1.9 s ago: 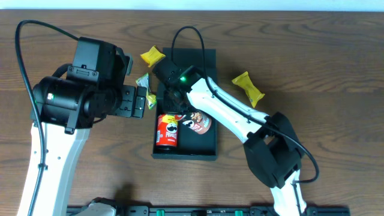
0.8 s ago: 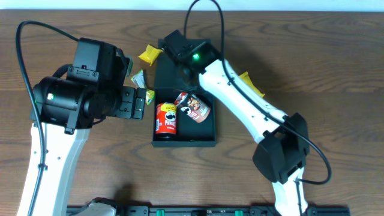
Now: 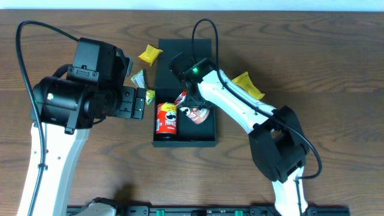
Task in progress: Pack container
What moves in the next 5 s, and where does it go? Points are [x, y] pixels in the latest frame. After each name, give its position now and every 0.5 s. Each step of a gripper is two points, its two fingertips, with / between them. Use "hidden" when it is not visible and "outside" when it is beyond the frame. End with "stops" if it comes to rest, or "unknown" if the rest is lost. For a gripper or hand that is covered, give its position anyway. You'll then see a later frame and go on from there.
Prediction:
brown Pringles can: [192, 108] [187, 109] [186, 105] [188, 107] [189, 109] [189, 112] [191, 112] [194, 111] [198, 111] [201, 110] [202, 110]
small yellow snack packet: [150, 55] [150, 55] [143, 54] stops
right gripper: [194, 106]/[200, 104] [197, 99]/[202, 97] [194, 91]/[198, 89] [189, 99]/[194, 98] [189, 99]/[194, 98] [191, 95]/[196, 94] [188, 97]/[193, 95] [185, 104]/[189, 102] [185, 108]/[190, 106] [193, 93]/[198, 91] [217, 82]/[225, 79]

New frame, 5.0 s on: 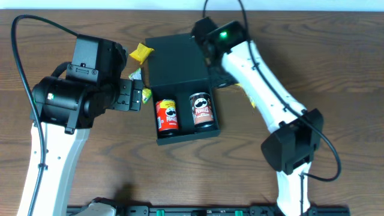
long yellow snack bar: [248, 89] [248, 89] [248, 89] [248, 89] [248, 89] [248, 90] [242, 92] [224, 95] [206, 98] [197, 101] [189, 104]
left gripper: [123, 85]/[94, 82] [124, 78]/[96, 75] [126, 73]/[98, 70] [127, 71]/[101, 69] stops
right gripper: [217, 82]/[225, 79] [233, 89]/[246, 81] [242, 93]/[258, 82] [242, 91]/[257, 83] [242, 91]/[256, 83] [244, 90]/[252, 84] [239, 91]/[246, 86] [222, 94]/[229, 89] [206, 97]/[213, 92] [196, 99]/[203, 95] [188, 102]/[195, 98]

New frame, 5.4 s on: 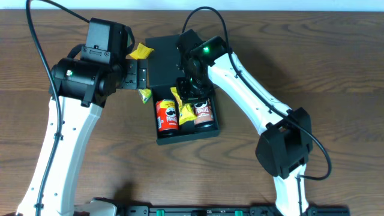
long yellow snack bar: [183, 106] [184, 114] stops
green and white snack bar: [140, 86] [140, 86] [140, 86] [140, 86] [140, 86] [140, 86] [140, 87] [136, 81] [155, 89] [181, 106] [184, 112]
left gripper: [129, 71]/[104, 69] [129, 70]/[105, 68] [132, 67]/[112, 70] [138, 70]/[125, 81] [142, 76]/[130, 85] [144, 80]/[133, 87] [143, 81]/[135, 87] [138, 76]/[131, 80] [157, 82]/[151, 84] [182, 97]/[175, 96] [187, 104]/[178, 103]
right gripper: [181, 104]/[189, 101] [181, 93]/[194, 90] [207, 65]/[224, 63] [249, 47]/[268, 50] stops

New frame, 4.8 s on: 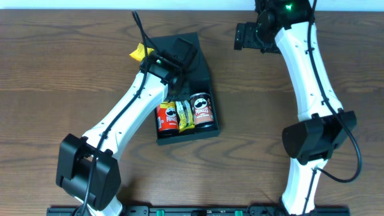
left gripper: [184, 101]/[177, 101] [186, 103]/[178, 102] [184, 102]/[178, 101] [183, 102]/[178, 101] [182, 104]/[178, 102] [182, 106]/[178, 104] [185, 104]/[180, 102] [161, 65]/[153, 63] [129, 46]/[116, 48] [136, 46]/[123, 54] [141, 47]/[129, 56]

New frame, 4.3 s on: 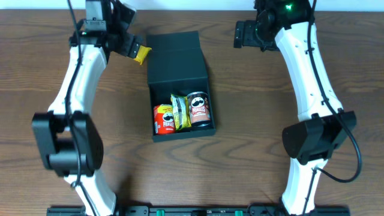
small yellow snack packet: [139, 54] [139, 53] [139, 53] [139, 52] [139, 52] [138, 50] [134, 43] [139, 56] [152, 84] [164, 94] [168, 98]
left gripper: [134, 45]/[121, 53] [139, 47]/[127, 56] [144, 49]/[132, 58] [145, 50]/[135, 57] [143, 50]/[135, 54] [141, 50]/[135, 51] [137, 43]/[131, 45] [142, 55]/[140, 59] [157, 82]/[154, 87] [161, 82]/[153, 89] [152, 67]/[146, 73]

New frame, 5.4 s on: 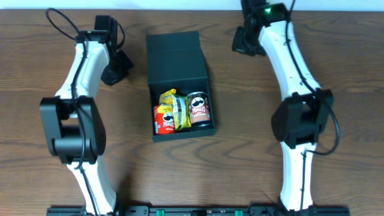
black box with hinged lid: [179, 86] [179, 86] [182, 83] [182, 75] [183, 66] [183, 64] [184, 65] [185, 83] [187, 99] [187, 103] [187, 103]
red Pringles can: [164, 119] [164, 119] [165, 116] [167, 114] [169, 111] [169, 111] [169, 111] [169, 111] hidden hidden hidden
brown Pringles can: [199, 109] [199, 109] [201, 108] [202, 105] [203, 102] [203, 102] [203, 102] [203, 102] hidden hidden hidden
long yellow snack bar: [182, 113] [182, 113] [183, 111] [185, 108] [187, 106] [187, 106] [187, 106] [187, 106] hidden hidden hidden
green and white snack bar: [180, 112] [180, 112] [181, 110] [183, 107] [185, 104] [185, 104] [185, 104] [185, 104] hidden hidden hidden
small yellow snack packet: [168, 98] [168, 98] [170, 96] [171, 93] [172, 91] [172, 91] [172, 91] [172, 91] hidden hidden hidden
left gripper: [127, 71]/[124, 74] [143, 73]/[140, 75] [152, 63]/[150, 65] [154, 59]/[153, 62] [156, 55]/[155, 58] [162, 49]/[162, 52] [167, 45]/[167, 48] [171, 43]/[171, 46] [169, 43]/[168, 45] [160, 52]/[159, 55] [150, 74]/[148, 76]
right gripper: [241, 51]/[248, 52] [225, 58]/[228, 60] [210, 60]/[212, 63] [209, 55]/[210, 58] [208, 49]/[208, 52] [204, 43]/[204, 46] [202, 40]/[202, 43] [204, 32]/[205, 35] [211, 21]/[212, 24] [219, 28]/[220, 31] [227, 58]/[230, 59]

